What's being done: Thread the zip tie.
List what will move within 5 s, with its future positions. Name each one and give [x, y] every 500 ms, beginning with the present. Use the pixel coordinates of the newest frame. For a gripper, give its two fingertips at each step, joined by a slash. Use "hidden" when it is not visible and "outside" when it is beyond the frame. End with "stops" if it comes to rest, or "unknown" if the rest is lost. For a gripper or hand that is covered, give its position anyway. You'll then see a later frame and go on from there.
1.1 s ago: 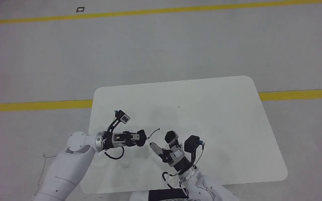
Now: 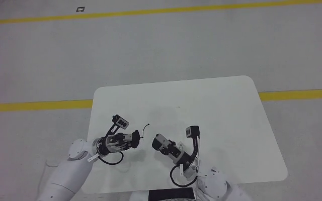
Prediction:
black zip tie: [143, 132] [143, 127] [149, 125] [150, 125] [150, 125] [150, 125] [150, 125] [150, 125] [151, 125] [152, 127] [152, 129]
robot's left gripper: [140, 137]/[140, 137] [140, 132]/[140, 132] [147, 130]/[146, 130] stops
robot's right gripper: [158, 136]/[155, 140] [166, 128]/[151, 143] [166, 128]/[150, 143] [169, 124]/[150, 140] [169, 123]/[150, 139] [161, 124]/[149, 134] [157, 127]/[149, 134] [155, 128]/[149, 133] [152, 129]/[151, 131] [153, 129]/[153, 129] [155, 128]/[155, 128]

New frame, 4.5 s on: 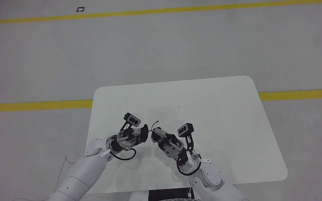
robot's right gripper: [153, 129]/[153, 129] [155, 128]/[155, 128] [156, 128]/[156, 128] [157, 128]/[157, 128] [157, 129]/[156, 129] [157, 129]/[157, 129] [157, 129]/[157, 129] [158, 129]/[158, 129] [158, 130]/[158, 130] [161, 128]/[160, 129] [163, 128]/[162, 128]

